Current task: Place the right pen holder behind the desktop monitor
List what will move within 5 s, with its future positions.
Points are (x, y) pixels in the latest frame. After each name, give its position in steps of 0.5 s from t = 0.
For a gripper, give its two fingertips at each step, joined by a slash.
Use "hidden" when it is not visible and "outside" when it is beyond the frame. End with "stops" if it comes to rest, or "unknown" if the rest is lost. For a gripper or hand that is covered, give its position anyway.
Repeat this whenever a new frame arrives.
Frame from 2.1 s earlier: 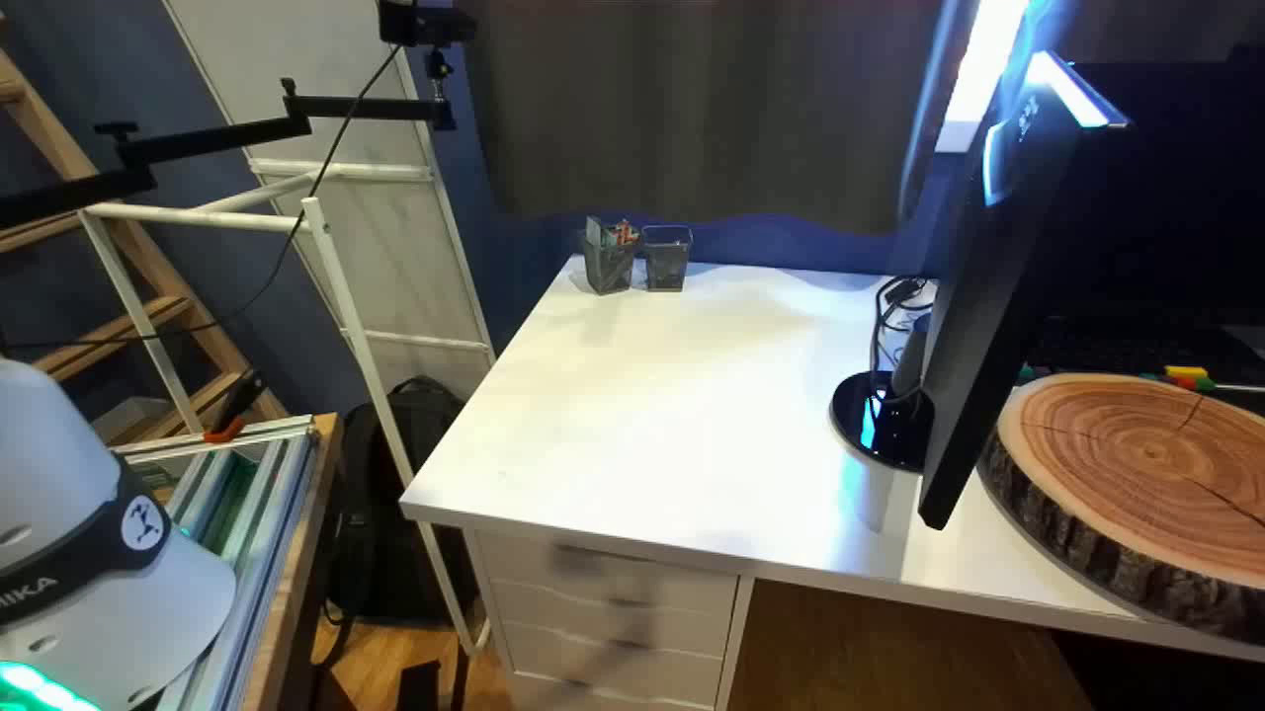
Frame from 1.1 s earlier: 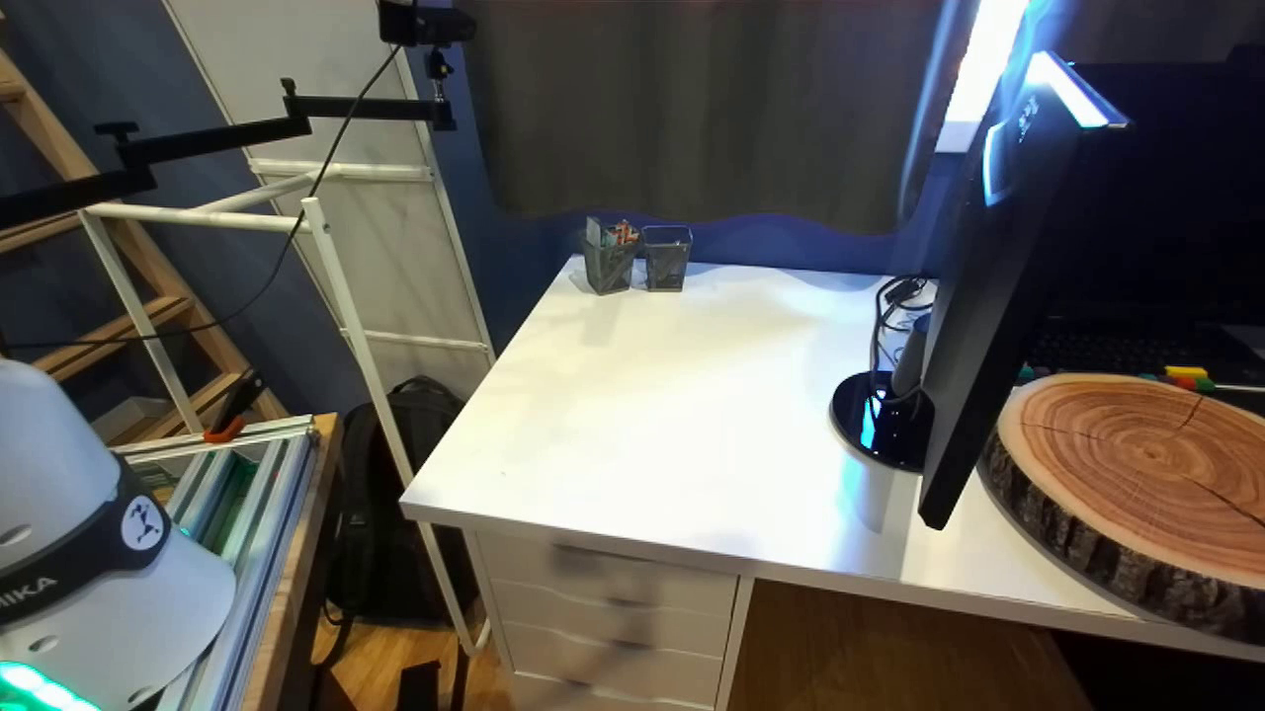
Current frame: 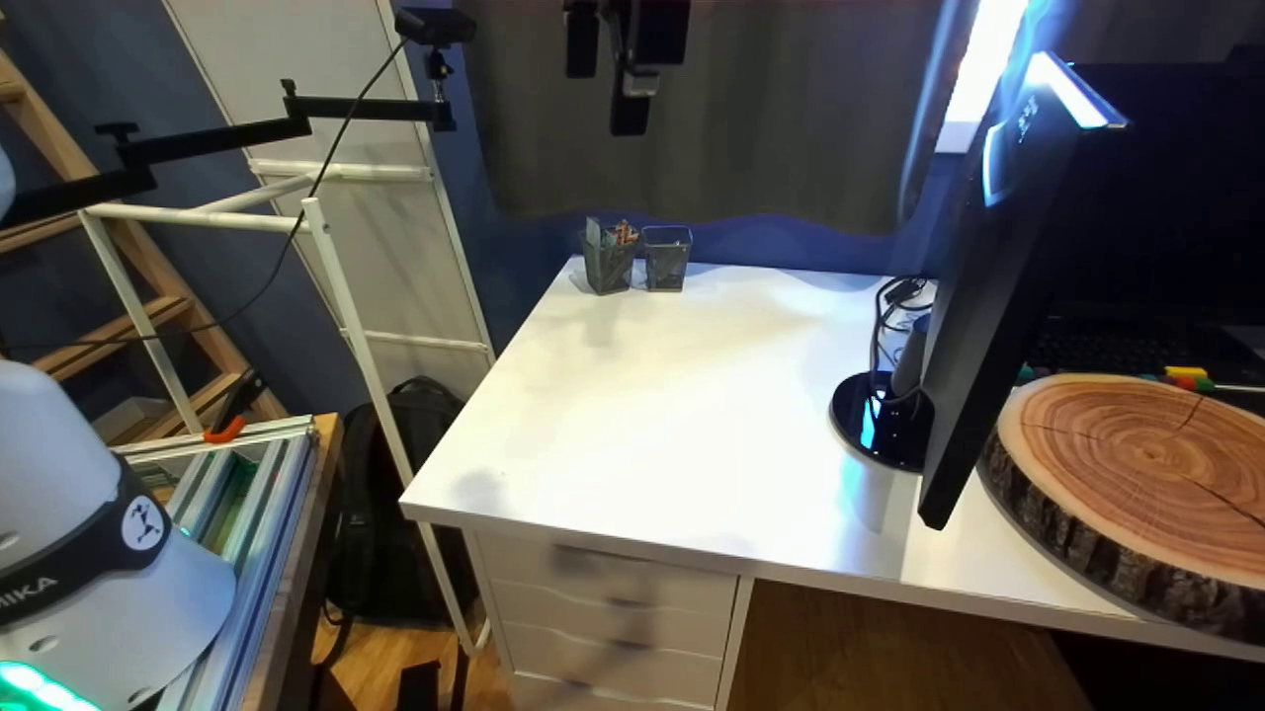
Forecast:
gripper: (629, 134)/(586, 82) (632, 127)/(589, 77) (615, 145)/(570, 110) (641, 190)/(600, 163) (660, 189)/(618, 165) (734, 275)/(690, 257) (738, 277)/(695, 261) (737, 231)/(693, 215) (691, 237)/(650, 219) (690, 226)/(650, 210) (701, 221)/(660, 206)

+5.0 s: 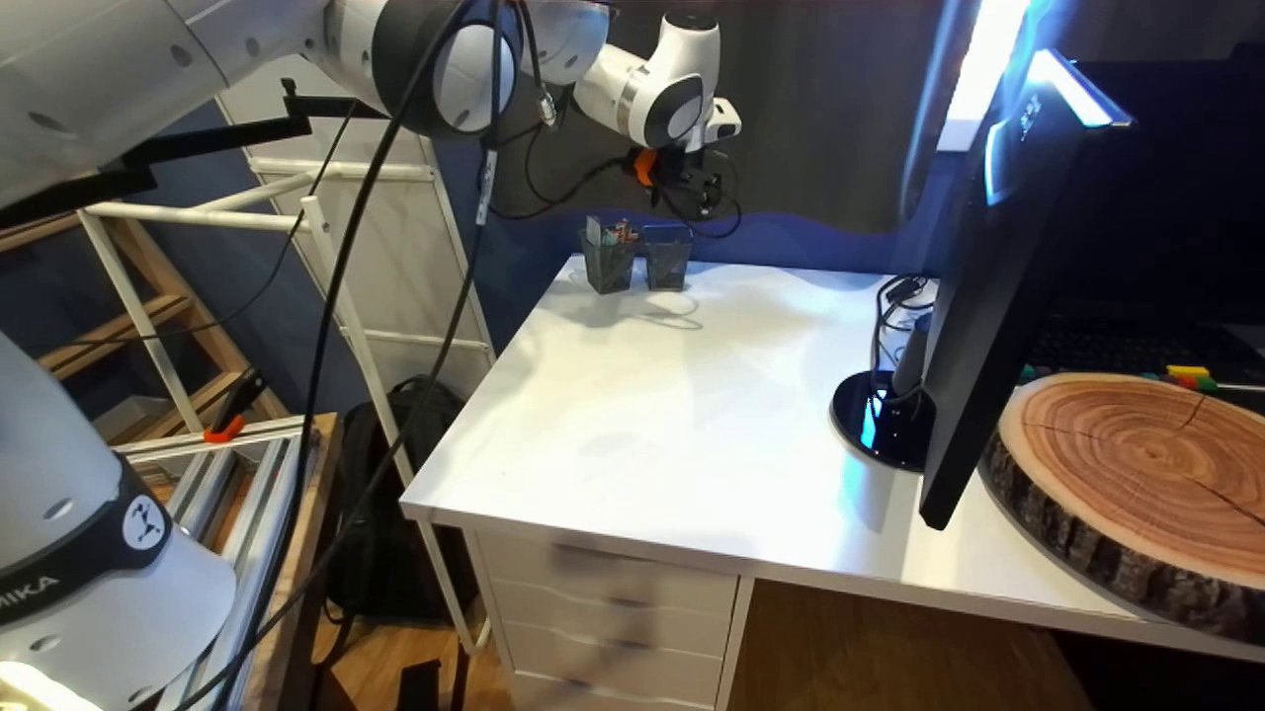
empty black mesh pen holder: (666, 257) (666, 257) (666, 257) (663, 260) (669, 264) (707, 265) (745, 278) (766, 313) (796, 339) (782, 348) (777, 348)
gripper: (701, 221)/(660, 206) (713, 246)/(672, 232) (706, 256)/(675, 245) (694, 260)/(684, 255) (696, 249)/(692, 247) (740, 250)/(736, 248) (777, 273)/(775, 270) (800, 310)/(797, 307) (840, 340)/(838, 336) (813, 349)/(811, 344) (811, 349)/(809, 344)

